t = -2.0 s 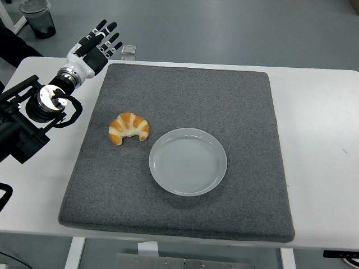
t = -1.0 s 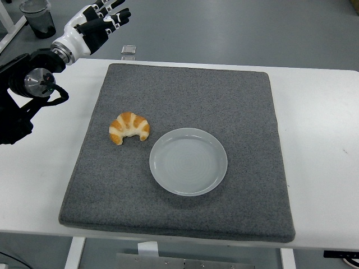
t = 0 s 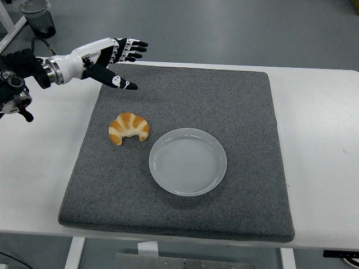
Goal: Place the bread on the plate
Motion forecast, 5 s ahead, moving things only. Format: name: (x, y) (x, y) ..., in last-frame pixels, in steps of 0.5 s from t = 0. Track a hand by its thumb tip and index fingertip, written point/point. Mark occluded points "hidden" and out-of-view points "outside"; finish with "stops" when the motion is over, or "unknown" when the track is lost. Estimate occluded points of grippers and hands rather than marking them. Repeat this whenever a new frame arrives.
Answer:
croissant bread: (129, 127) (129, 127) (129, 127) (129, 127) (129, 127) (129, 127) (129, 127) (128, 125) (127, 122) (127, 122) (130, 109)
black and white robot hand: (136, 87)/(147, 45) (135, 116)/(154, 74) (131, 135)/(152, 95) (130, 138)/(151, 102) (134, 141)/(154, 106) (137, 140)/(156, 110) (138, 137)/(153, 117) (138, 134)/(151, 118) (137, 130)/(149, 119) (137, 129)/(148, 119) (140, 115)/(151, 105)

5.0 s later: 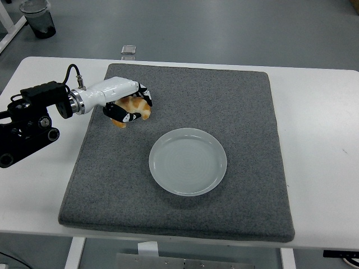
croissant bread: (130, 109) (137, 82) (155, 68) (190, 76) (214, 118) (200, 149) (187, 155) stops
black and white robot hand: (140, 115)/(151, 105) (148, 87)/(159, 76) (166, 74)/(179, 63) (200, 83)/(216, 73) (224, 129)/(242, 122) (208, 158)/(225, 155) (194, 164)/(210, 162) (192, 168)/(207, 165) (192, 168)/(209, 165) (190, 170)/(219, 160) (200, 169)/(239, 139)

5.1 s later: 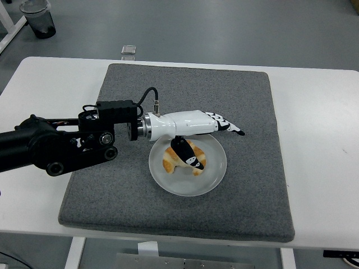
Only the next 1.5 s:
black and white robot hand: (203, 168)/(243, 134) (225, 79)/(233, 35) (175, 5)/(161, 1) (122, 6)/(111, 4)

